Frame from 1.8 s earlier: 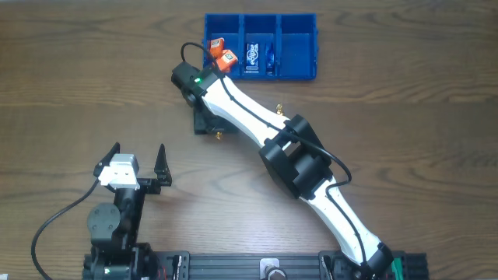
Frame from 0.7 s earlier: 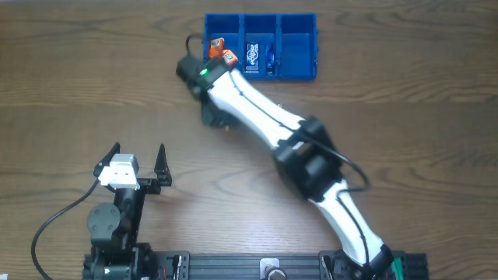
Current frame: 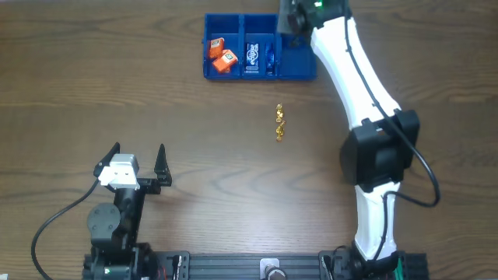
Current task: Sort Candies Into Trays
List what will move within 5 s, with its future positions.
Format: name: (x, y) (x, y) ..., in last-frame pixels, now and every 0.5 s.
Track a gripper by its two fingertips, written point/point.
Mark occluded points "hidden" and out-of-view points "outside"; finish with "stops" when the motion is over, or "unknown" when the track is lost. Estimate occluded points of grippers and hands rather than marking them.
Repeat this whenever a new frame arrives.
gold wrapped candy: (296, 36) (294, 48) (293, 61) (292, 68) hidden (292, 68) (292, 68) (292, 68) hidden hidden (292, 68)
robot's right gripper: (295, 19)/(300, 19) (292, 29)/(298, 29) (284, 27)/(307, 28) (291, 71)/(322, 72) (263, 124)/(290, 123) (268, 130)/(291, 131) (273, 132)/(292, 133) (275, 131)/(291, 131) (278, 130)/(286, 131) (280, 129)/(285, 129) (310, 7)/(316, 8)

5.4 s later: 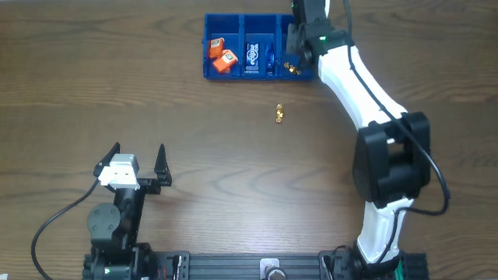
robot's right gripper: (303, 37)/(308, 37) (288, 36)/(320, 38) (278, 60)/(317, 60) (265, 94)/(300, 94) (266, 111)/(294, 112) (272, 113)/(286, 114) (278, 114)/(283, 115) (289, 66)/(295, 67) (305, 20)/(311, 21) (302, 27)/(308, 27) (280, 26)/(317, 27)

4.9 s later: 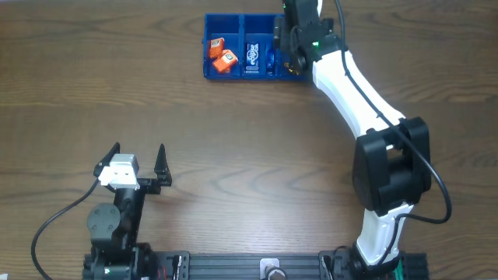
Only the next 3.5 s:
robot's right gripper: (285, 25)/(317, 27) (285, 29)/(324, 27) (338, 38)/(388, 41) (368, 115)/(412, 122) (355, 136)/(398, 139) (351, 140)/(394, 140) stops

